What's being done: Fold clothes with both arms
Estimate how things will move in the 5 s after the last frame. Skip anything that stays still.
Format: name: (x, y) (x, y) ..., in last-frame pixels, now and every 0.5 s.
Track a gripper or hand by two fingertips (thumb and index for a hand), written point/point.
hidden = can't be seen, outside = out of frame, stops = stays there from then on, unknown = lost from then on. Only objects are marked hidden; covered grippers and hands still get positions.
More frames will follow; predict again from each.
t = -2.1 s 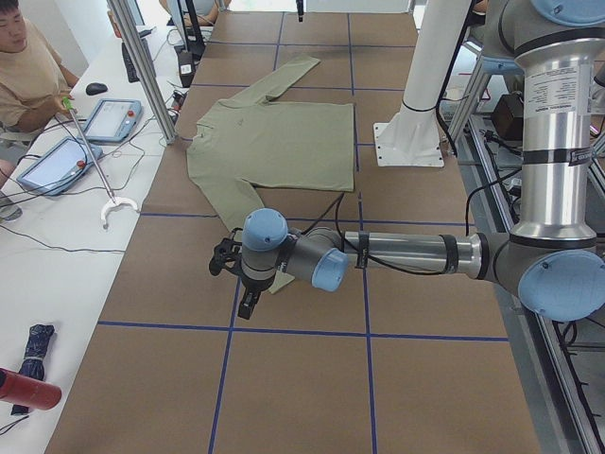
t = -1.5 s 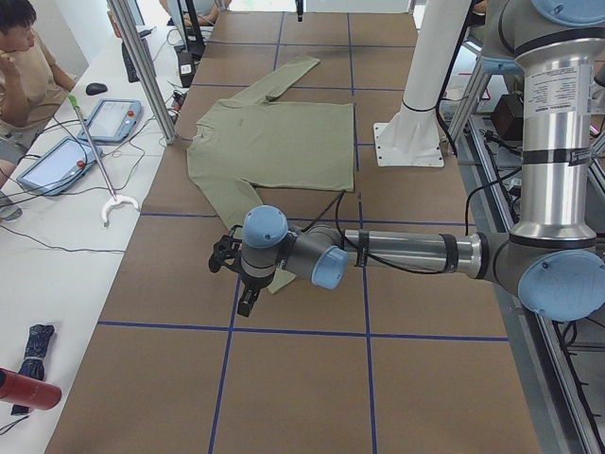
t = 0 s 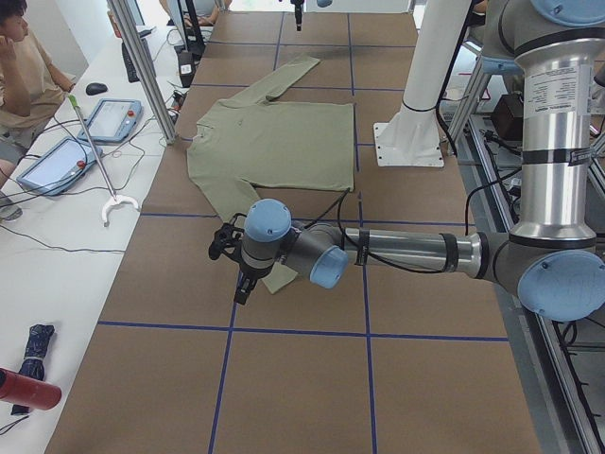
amber drink bottle: (114, 25) (114, 25) (114, 25) (114, 25) (114, 25) (114, 25) (114, 25) (114, 25) (113, 25) (103, 33) (79, 53)
hand on the left: (2, 40)/(9, 37) (22, 70)/(29, 70) (42, 101)/(48, 104) (52, 116)/(58, 120) (52, 115)/(58, 119) (52, 114)/(58, 119) (52, 113)/(57, 118) (51, 112)/(57, 116) (50, 111)/(56, 115) (51, 99)/(57, 103) (52, 71)/(59, 74)
hand on the right: (70, 81)/(75, 86) (71, 81)/(75, 85) (71, 80)/(76, 85) (70, 81)/(75, 86) (67, 85)/(72, 90) (64, 88)/(70, 93) (69, 81)/(74, 85) (82, 61)/(89, 63) (99, 40)/(104, 35) (101, 34)/(105, 27) (78, 52)/(86, 48)
robot's left gripper: (242, 297)/(257, 268) (240, 293)/(254, 264) (240, 288)/(251, 258) stops
robot's right gripper: (301, 33)/(300, 27) (301, 45)/(301, 39) (302, 57)/(303, 51) (305, 58)/(306, 53) (306, 57)/(306, 56) (302, 54)/(302, 54) (289, 48)/(289, 48) (270, 67)/(271, 67) (259, 105)/(259, 105) (258, 139)/(258, 138) (253, 148)/(260, 145)

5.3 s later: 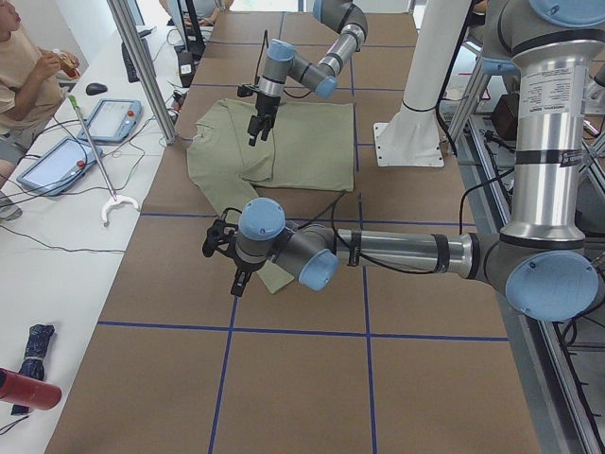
olive green long-sleeve shirt: (266, 158) (266, 158) (266, 158) (266, 158) (266, 158) (266, 158) (266, 158) (265, 156) (266, 153) (269, 149) (271, 145)
amber drink bottle: (65, 64) (63, 68) (61, 68) (61, 61) (61, 54) (57, 42) (43, 19) (26, 6) (34, 16) (49, 34) (63, 51)
hand on the right: (66, 61)/(76, 60) (64, 65)/(74, 64) (63, 65)/(72, 64) (60, 57)/(71, 56) (58, 50)/(70, 48) (52, 39)/(64, 34) (38, 21)/(47, 12) (29, 12)/(36, 4) (37, 20)/(45, 15) (50, 34)/(58, 30) (62, 48)/(72, 46)
robot's left gripper: (238, 288)/(250, 258) (242, 287)/(252, 258) (238, 290)/(243, 262) (256, 295)/(260, 269) (264, 295)/(267, 273) (271, 296)/(274, 277) (273, 294)/(276, 278) (272, 273)/(273, 272) (268, 228)/(268, 227) (263, 142)/(263, 142) (265, 93)/(265, 93)
robot's right gripper: (252, 146)/(263, 141) (259, 123)/(270, 119) (264, 88)/(271, 83) (272, 76)/(277, 71) (273, 74)/(278, 70) (274, 73)/(279, 69) (273, 73)/(279, 69) (274, 74)/(279, 69) (275, 72)/(280, 68) (276, 63)/(280, 58) (279, 56)/(283, 50)

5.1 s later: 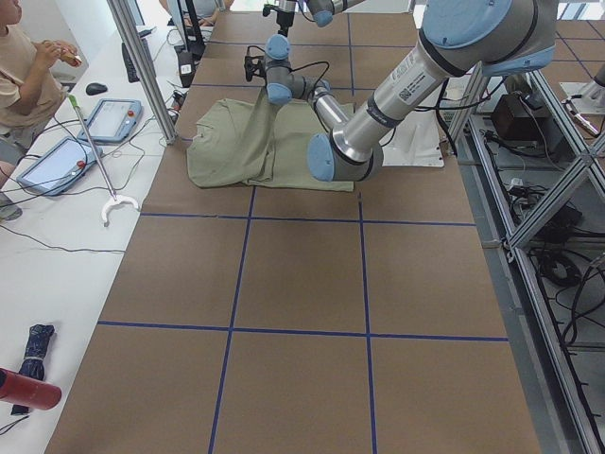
amber drink bottle: (67, 56) (81, 42) (95, 28) (109, 23) (116, 25) stops
hand on the left: (54, 45)/(62, 48) (59, 60)/(67, 63) (64, 75)/(71, 79) (63, 91)/(69, 95) (56, 105)/(62, 109) (51, 112)/(56, 115) stops
hand on the right: (65, 52)/(76, 50) (78, 41)/(85, 36) (92, 30)/(95, 21) (103, 26)/(106, 16) (101, 39)/(106, 33) (80, 69)/(86, 69) (75, 77)/(81, 78) (75, 76)/(82, 77) (74, 76)/(81, 77) (69, 76)/(75, 77) (63, 77)/(70, 78)
robot's left gripper: (267, 88)/(267, 88) (273, 85)/(273, 84) (276, 87)/(275, 75) (288, 102)/(287, 86) (293, 129)/(294, 111) (298, 141)/(297, 118) (299, 140)/(296, 117) (298, 143)/(295, 120) (299, 140)/(296, 118) (299, 139)/(296, 116) (306, 144)/(300, 123)
robot's right gripper: (280, 55)/(283, 50) (281, 54)/(284, 48) (281, 53)/(284, 48) (288, 56)/(293, 53) (312, 84)/(319, 80) (339, 101)/(347, 96) (345, 105)/(354, 101) (345, 108)/(354, 103) stops

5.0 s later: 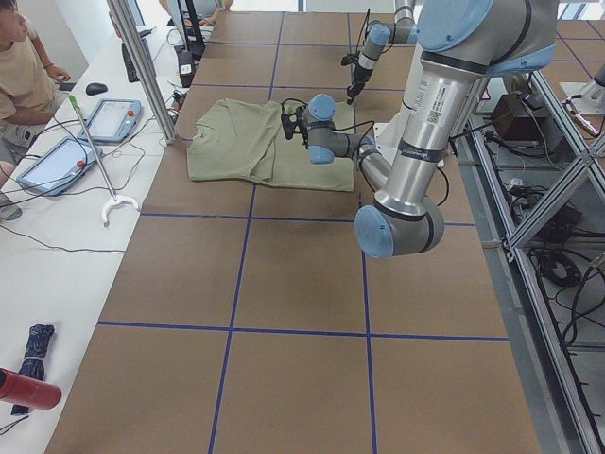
olive green long-sleeve shirt: (271, 145) (271, 145) (271, 145) (271, 145) (271, 145) (276, 143) (281, 142) (286, 140) (273, 141) (261, 141) (252, 142)
hand on the right: (63, 77)/(70, 78) (68, 76)/(74, 78) (72, 76)/(78, 78) (76, 76)/(82, 78) (75, 76)/(81, 78) (70, 76)/(76, 78) (65, 76)/(72, 77) (61, 76)/(67, 77) (67, 76)/(73, 77) (72, 76)/(78, 77) (75, 76)/(81, 78)
robot's left gripper: (305, 144)/(300, 122) (334, 171)/(326, 152) (344, 191)/(336, 175) (352, 196)/(345, 182) (351, 189)/(350, 187) (358, 175)/(357, 175) (375, 163)/(375, 162) (354, 149)/(354, 148) (295, 151)/(295, 151) (248, 163)/(248, 163) (228, 169)/(228, 168)
robot's right gripper: (349, 105)/(349, 104) (348, 103)/(348, 103) (348, 104)/(349, 104) (348, 104)/(349, 103) (348, 103)/(348, 103) (350, 99)/(351, 99) (363, 91)/(363, 91) (346, 80)/(347, 80) (305, 82)/(305, 82) (263, 83)/(263, 83) (244, 92)/(244, 92)

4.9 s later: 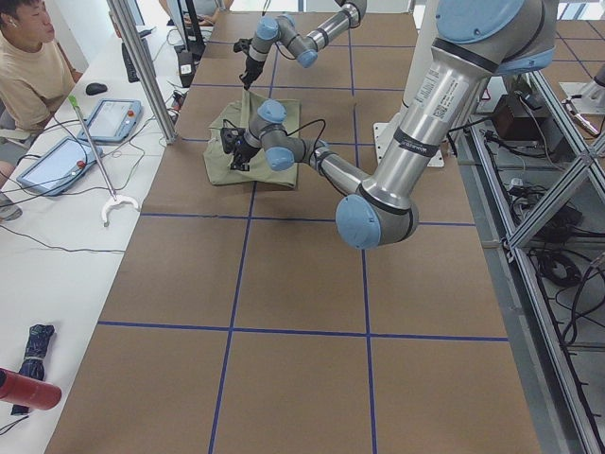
olive green long-sleeve shirt: (252, 142) (252, 143) (251, 143) (251, 144) (251, 144) (251, 144) (251, 144) (251, 143) (258, 140) (287, 128) (308, 119)
hand on the left: (45, 117)/(51, 121) (47, 116)/(52, 120) (48, 114)/(53, 118) (48, 114)/(53, 118) (47, 116)/(52, 119) (46, 117)/(51, 121) (45, 114)/(51, 118) (45, 110)/(52, 114) (47, 106)/(54, 110) (54, 102)/(61, 106) (58, 102)/(64, 106)
hand on the right: (77, 76)/(82, 78) (71, 76)/(77, 78) (66, 76)/(72, 78) (65, 77)/(72, 78) (69, 77)/(76, 78) (73, 77)/(79, 78) (68, 76)/(75, 78) (61, 76)/(67, 77) (54, 75)/(61, 76) stops
robot's left gripper: (232, 169)/(232, 168) (222, 171)/(222, 171) (221, 175)/(221, 174) (221, 175)/(219, 162) (223, 176)/(221, 162) (224, 176)/(223, 162) (224, 175)/(223, 161) (224, 173)/(223, 159) (226, 169)/(224, 154) (241, 159)/(240, 144) (264, 153)/(261, 138)
robot's right gripper: (247, 90)/(247, 89) (240, 95)/(240, 94) (237, 94)/(238, 94) (239, 92)/(245, 90) (275, 93)/(282, 91) (287, 101)/(296, 99) (289, 103)/(297, 101) (293, 103)/(294, 103) (303, 91)/(304, 91) (346, 86)/(346, 86) (369, 87)/(370, 87)

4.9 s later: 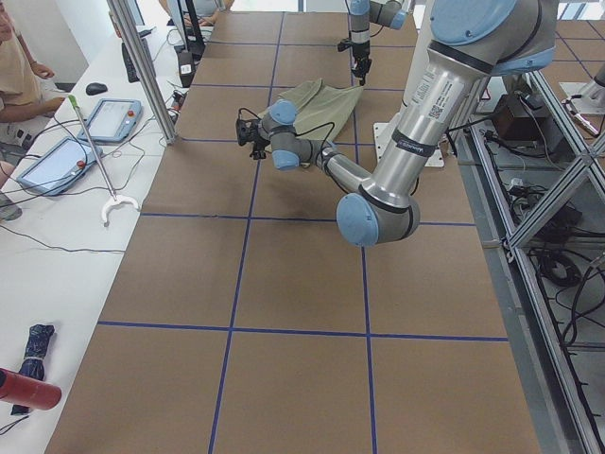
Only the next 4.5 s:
olive green long-sleeve shirt: (308, 119) (308, 120) (308, 120) (308, 120) (308, 120) (306, 121) (305, 121) (296, 126) (282, 134) (268, 141)
hand on the left: (60, 99)/(66, 103) (53, 108)/(59, 112) (50, 112)/(56, 115) stops
hand on the right: (47, 74)/(54, 75) (57, 75)/(64, 76) (65, 76)/(71, 77) (70, 76)/(77, 77) (74, 76)/(80, 77) (65, 75)/(71, 76) (55, 75)/(62, 76) (56, 75)/(63, 76) (63, 76)/(70, 77) (70, 76)/(76, 78)
robot's left gripper: (255, 155)/(253, 141) (295, 150)/(290, 136) (310, 162)/(304, 148) (314, 163)/(309, 152) (310, 167)/(306, 156) (306, 165)/(305, 162) (298, 164)/(298, 163) (250, 168)/(250, 167) (206, 161)/(205, 160) (194, 157)/(194, 156)
robot's right gripper: (366, 87)/(367, 86) (361, 86)/(367, 83) (315, 80)/(326, 76) (296, 79)/(308, 76) (295, 78)/(306, 75) stops

